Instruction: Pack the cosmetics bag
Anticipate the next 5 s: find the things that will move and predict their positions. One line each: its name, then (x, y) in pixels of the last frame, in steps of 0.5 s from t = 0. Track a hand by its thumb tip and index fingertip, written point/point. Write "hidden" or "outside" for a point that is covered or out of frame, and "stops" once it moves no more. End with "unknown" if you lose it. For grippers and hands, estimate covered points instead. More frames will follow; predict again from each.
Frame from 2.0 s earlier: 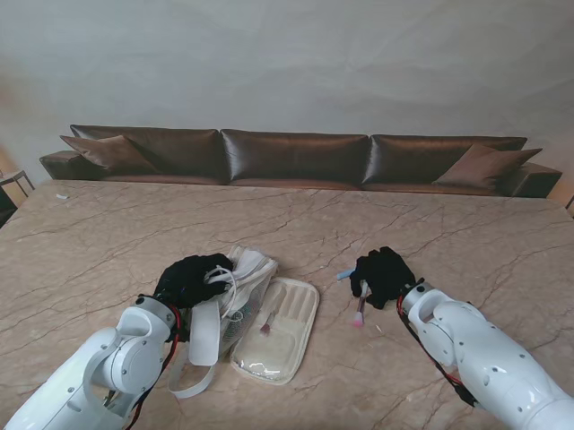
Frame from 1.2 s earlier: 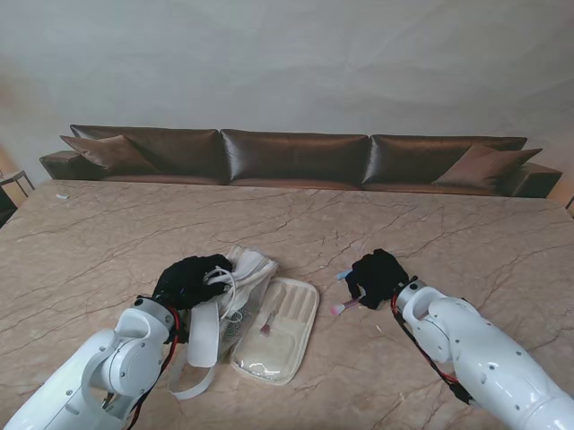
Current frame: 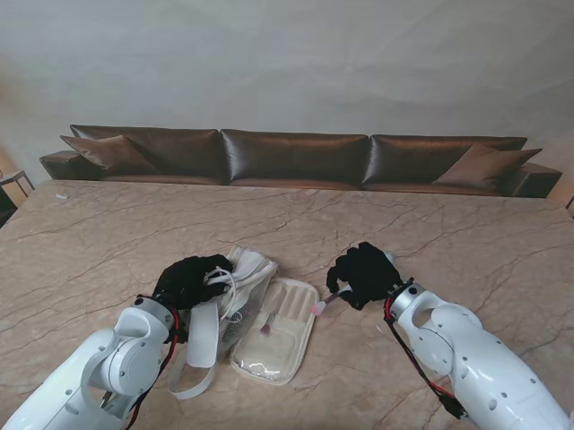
pink-tipped makeup brush: (335, 297) (294, 313) (279, 328) (270, 342) (270, 340) (275, 335) (281, 329) (282, 322) (285, 314) stops
right hand: (342, 295)/(334, 290) (302, 308)/(293, 305) (285, 324)/(275, 322) (274, 338)/(264, 337) (275, 336)/(265, 335) (280, 329)/(270, 329) (285, 323)/(275, 323) (288, 314)/(278, 313) (292, 309)/(281, 305) (309, 300)/(296, 289) (335, 291)/(322, 277)

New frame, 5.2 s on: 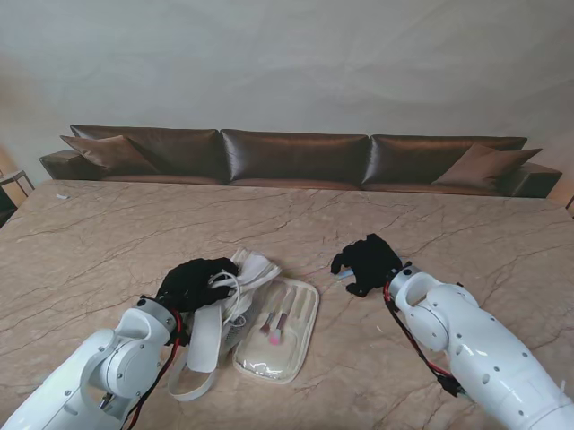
blue makeup brush: (367, 265) (367, 265) (367, 265) (367, 265) (368, 269) (374, 285) (379, 296) (378, 303) (371, 307) stops
right hand: (347, 288)/(335, 271) (356, 283)/(344, 265) (365, 282)/(353, 263) (382, 272)/(363, 253) (389, 276)/(371, 258) (381, 284)/(378, 277) (375, 299)/(374, 289) (366, 302)/(370, 293) (356, 293)/(364, 288) (367, 299)/(355, 292) (373, 304)/(349, 296)

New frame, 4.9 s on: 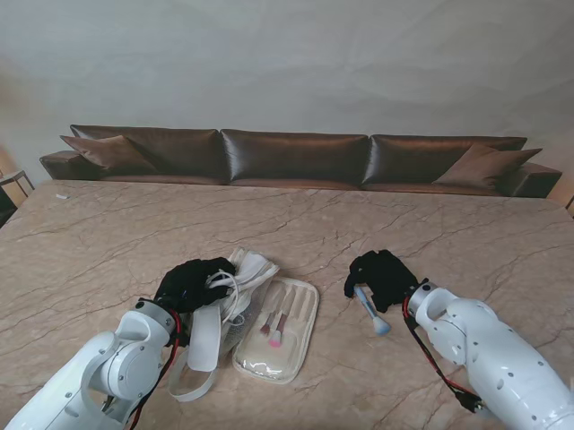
blue makeup brush: (370, 308) (362, 308) (357, 307) (356, 310) (352, 308) (310, 314) (299, 324) (289, 334) (282, 342) stops
right hand: (376, 303)/(349, 295) (366, 306)/(353, 298) (361, 305)/(354, 300) (360, 308)/(351, 304) (355, 307)/(346, 304) (313, 313)/(302, 311) (301, 324)/(290, 323) (291, 335)/(279, 335) (283, 344)/(271, 344) stops

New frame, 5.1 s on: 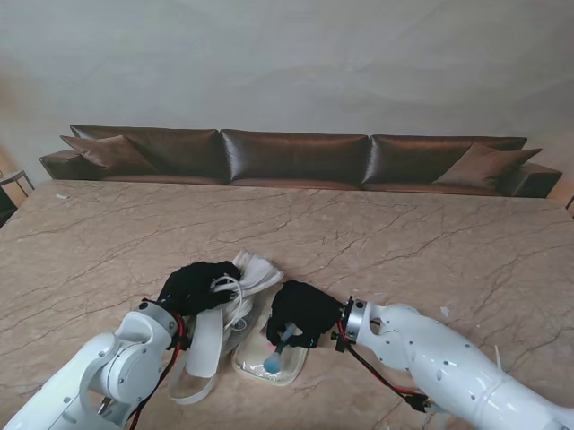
white cosmetics bag: (253, 320) (253, 320) (253, 320) (253, 320) (253, 320) (253, 320) (254, 321) (255, 321) (256, 322) (260, 324) (263, 326)
pink-tipped makeup brush: (282, 321) (282, 321) (282, 321) (282, 320) (283, 319) (283, 320) (283, 322) (283, 322) (284, 323) (288, 329) (292, 333)
blue makeup brush: (284, 341) (283, 340) (287, 334) (292, 326) (295, 322) (295, 322) (292, 326) (291, 326) (292, 326) (297, 331) (300, 336)
small brown-tipped makeup brush: (273, 315) (273, 315) (273, 315) (273, 315) (274, 314) (274, 315) (274, 316) (274, 316) (274, 317) (280, 321) (284, 325)
right hand: (286, 340)/(274, 341) (286, 338)/(274, 339) (291, 330)/(279, 331) (297, 322)/(286, 322) (299, 318)/(287, 313) (304, 315)/(288, 296) (314, 309)/(296, 283) (320, 306)/(308, 280) (321, 303)/(319, 279) (319, 301)/(322, 281) (312, 299)/(321, 285)

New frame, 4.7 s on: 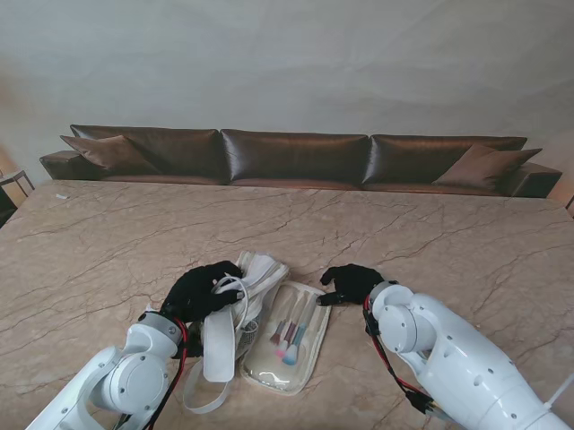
white cosmetics bag: (262, 325) (265, 326) (262, 326) (261, 329) (260, 330) (258, 329) (256, 328) (256, 327) (256, 327) (253, 325) (249, 323)
blue makeup brush: (300, 334) (300, 338) (294, 341) (287, 332) (281, 325) (279, 322) (278, 321) (277, 320) hidden hidden hidden
left hand: (241, 295)/(242, 274) (241, 291)/(242, 271) (246, 292)/(246, 273) (255, 299)/(256, 279) (262, 305)/(264, 283) (262, 300)/(265, 282) (249, 294)/(253, 280) (232, 307)/(231, 288) (235, 323)/(238, 309) (227, 310)/(229, 293) (229, 332)/(227, 289)
right hand: (318, 300)/(323, 282) (307, 298)/(320, 287) (309, 321)/(323, 309) (302, 333)/(315, 318) (296, 332)/(302, 327) (292, 331)/(288, 339) (289, 331)/(285, 340) (287, 331)/(283, 340) (286, 331)/(282, 340) (283, 332)/(279, 341) (276, 335)/(272, 344)

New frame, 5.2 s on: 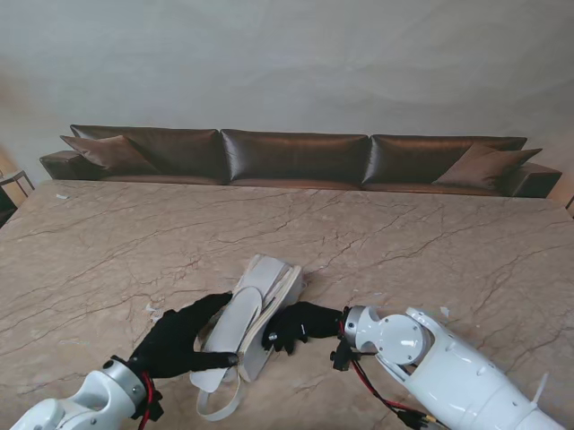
white cosmetics bag: (248, 322) (243, 312) (240, 306) (241, 306) (241, 306) (239, 307) (233, 304) (234, 302) (239, 306) (241, 310) (240, 311)
left hand: (237, 359)/(231, 296) (232, 342)/(234, 280) (229, 328)/(236, 269) (229, 323)/(232, 273) (230, 317)/(227, 276) (226, 315)/(221, 279) (218, 316)/(213, 280) (219, 316)/(213, 280) (223, 320)/(218, 284) stops
right hand: (271, 338)/(266, 347) (259, 336)/(250, 342) (254, 333)/(242, 336) (278, 327)/(268, 330) (302, 321)/(294, 323) (322, 310)/(311, 306) (320, 294)/(316, 300) (310, 276)/(309, 295) (303, 272)/(301, 287) (302, 276)/(298, 284) (303, 278)/(300, 284)

